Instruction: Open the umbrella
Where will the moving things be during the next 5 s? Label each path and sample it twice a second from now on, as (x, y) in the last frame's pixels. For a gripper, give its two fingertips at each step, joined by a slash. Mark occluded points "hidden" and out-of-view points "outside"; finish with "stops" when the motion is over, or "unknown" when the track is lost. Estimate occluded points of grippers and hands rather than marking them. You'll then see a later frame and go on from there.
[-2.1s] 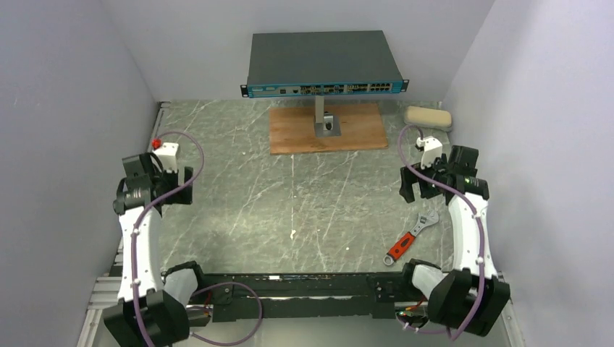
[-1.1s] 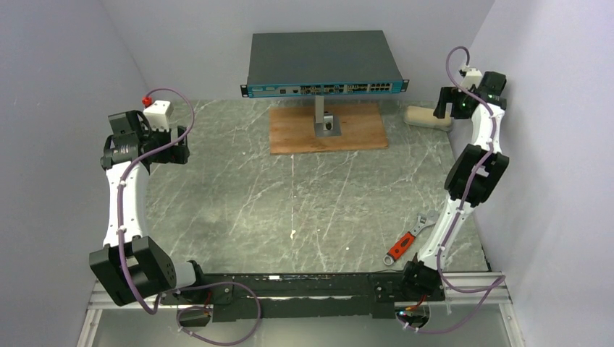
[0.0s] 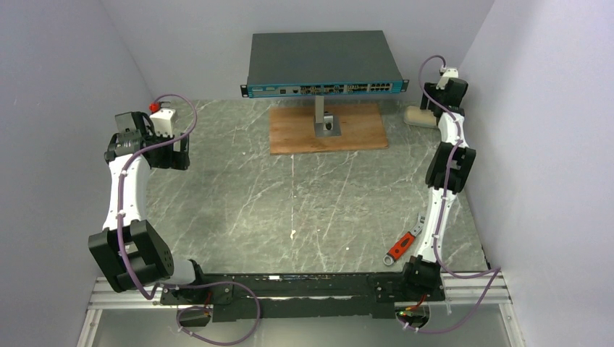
beige zippered case: (428, 118) (423, 138) (414, 166) (410, 167) (386, 169) (362, 169) (362, 169) (352, 175) (329, 190) (309, 204) (309, 203)
robot's left gripper: (161, 159)/(189, 163) (158, 154)/(187, 158) (160, 154)/(188, 158) (164, 154)/(192, 157) (168, 152)/(196, 155) (179, 158)/(207, 166) (199, 163)/(222, 180) (197, 165)/(220, 182) (210, 171)/(227, 193) (220, 171)/(235, 193) (216, 176)/(231, 201)
robot's right gripper: (423, 103)/(441, 104) (420, 119)/(429, 119) (409, 146)/(420, 148) (432, 147)/(450, 151) (398, 174)/(405, 178) (392, 175)/(402, 171) (385, 168)/(392, 158) (370, 172)/(369, 162) (327, 202)/(323, 189) (329, 212)/(326, 205) (311, 242)/(309, 235)

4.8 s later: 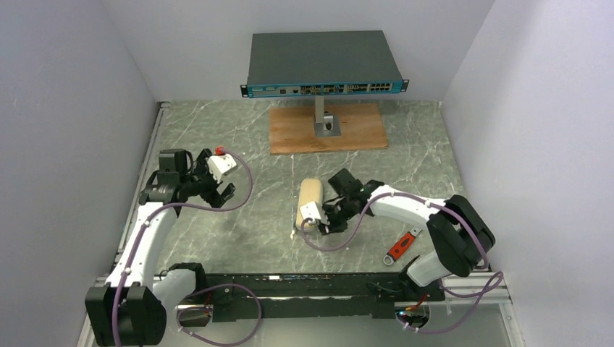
beige zippered case: (310, 203) (308, 202) (310, 200) (302, 199) (304, 200) (305, 200) (309, 203) (320, 199) (323, 198) stops
robot's left gripper: (218, 172)/(233, 194) (229, 198)/(236, 222) (258, 209)/(257, 229) (267, 218)/(266, 234) (270, 219)/(269, 228) (274, 205)/(272, 213) (273, 209)/(272, 219) (292, 220)/(291, 228) (297, 218)/(298, 224) (296, 203)/(298, 208) (301, 203)/(301, 210)
robot's right gripper: (322, 235)/(320, 229) (315, 221)/(312, 212) (327, 225)/(324, 219) (308, 223)/(304, 214) (317, 188)/(317, 178) (320, 191)/(323, 184) (325, 194)/(323, 183) (335, 190)/(332, 180) stops

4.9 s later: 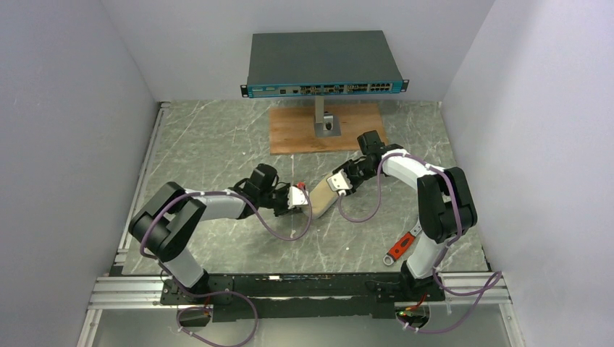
beige zippered case: (324, 195) (326, 194) (326, 195) (324, 193) (324, 190) (321, 190) (319, 188) (318, 185) (314, 187) stops
robot's left gripper: (301, 203)/(301, 210) (304, 205)/(304, 208) (305, 214)/(305, 214) (297, 204)/(297, 204) (296, 196)/(296, 196) (294, 195)/(294, 195) (295, 200)/(295, 200) (295, 192)/(295, 192) (293, 181)/(293, 181) (293, 183)/(293, 183) (306, 208)/(306, 208)
robot's right gripper: (338, 187)/(333, 178) (338, 186)/(333, 178) (339, 186)/(335, 180) (356, 210)/(345, 195) (338, 200)/(328, 177) (333, 197)/(324, 179) (328, 192)/(325, 179) (324, 198)/(329, 182) (317, 180)/(324, 168) (305, 182)/(315, 175) (305, 177)/(314, 174)

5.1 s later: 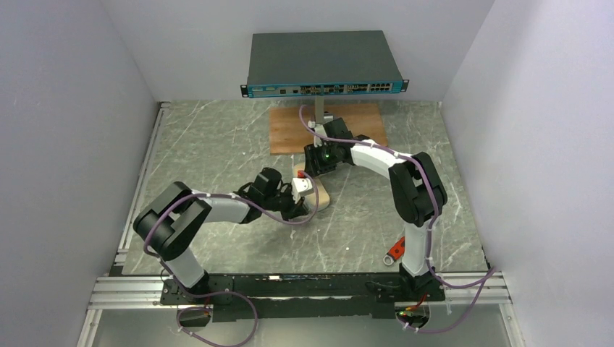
robot's left gripper: (307, 212)/(307, 212) (296, 198)/(296, 198) (296, 194)/(296, 194) (297, 192)/(297, 192) (294, 201)/(294, 201) (289, 197)/(289, 197) (289, 187)/(289, 187) (290, 197)/(290, 197) (308, 205)/(308, 205) (281, 176)/(294, 193) (268, 168)/(282, 182)
robot's right gripper: (306, 177)/(314, 174) (325, 184)/(339, 180) (335, 203)/(334, 178) (328, 193)/(316, 171) (326, 193)/(319, 179) (326, 200)/(326, 178) (327, 193)/(331, 179) (325, 194)/(326, 193) (323, 192)/(323, 192) (321, 191)/(325, 186) (311, 212)/(310, 200)

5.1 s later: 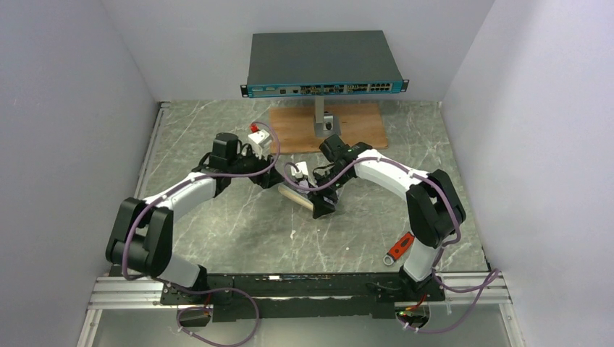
beige zippered case: (310, 193) (310, 195) (309, 197) (310, 197) (310, 197) (307, 200) (288, 207) (217, 217) (181, 233) stops
lavender folding umbrella: (314, 189) (314, 190) (315, 190) (315, 190) (319, 179) (347, 140) (355, 146) (352, 155) (342, 169) (323, 159) (315, 176)
robot's left gripper: (274, 169)/(284, 179) (283, 189)/(287, 193) (283, 195)/(287, 198) (282, 195)/(287, 199) (280, 178)/(289, 194) (320, 184)/(320, 205) (303, 197)/(301, 217) (216, 207)/(223, 226) (192, 204)/(204, 227) (238, 158)/(249, 189) (296, 189)/(290, 210)
robot's right gripper: (314, 217)/(311, 204) (316, 200)/(318, 187) (308, 196)/(314, 182) (315, 189)/(315, 187) (310, 177)/(311, 176) (348, 143)/(349, 142) (357, 148)/(358, 147) (354, 157)/(355, 156) (342, 168)/(343, 167) (329, 157)/(330, 156) (317, 183)/(317, 182)

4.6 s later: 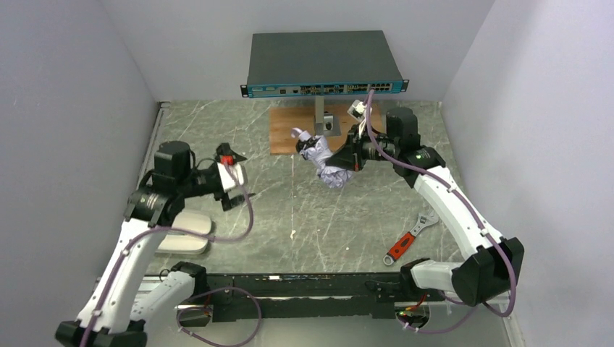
lavender folding umbrella: (321, 159) (314, 180) (309, 195) (310, 196) (311, 194) (316, 189) (319, 174) (322, 174) (317, 176) (314, 178) (301, 185)
robot's left gripper: (246, 160)/(255, 193) (300, 193)/(293, 212) (307, 198)/(301, 210) (300, 210)/(300, 210) (293, 215)/(280, 238) (262, 142)/(271, 171) (270, 158)/(277, 178) (269, 165)/(275, 167) (273, 167)/(279, 165) (271, 168)/(271, 168) (225, 162)/(225, 162)
robot's right gripper: (327, 160)/(328, 159) (316, 184)/(317, 183) (315, 195)/(315, 194) (315, 196)/(316, 196) (317, 191)/(317, 190) (327, 189)/(327, 188) (330, 177)/(330, 176) (327, 182)/(327, 180) (318, 184)/(318, 182) (320, 184)/(320, 182) (344, 199)/(344, 197)

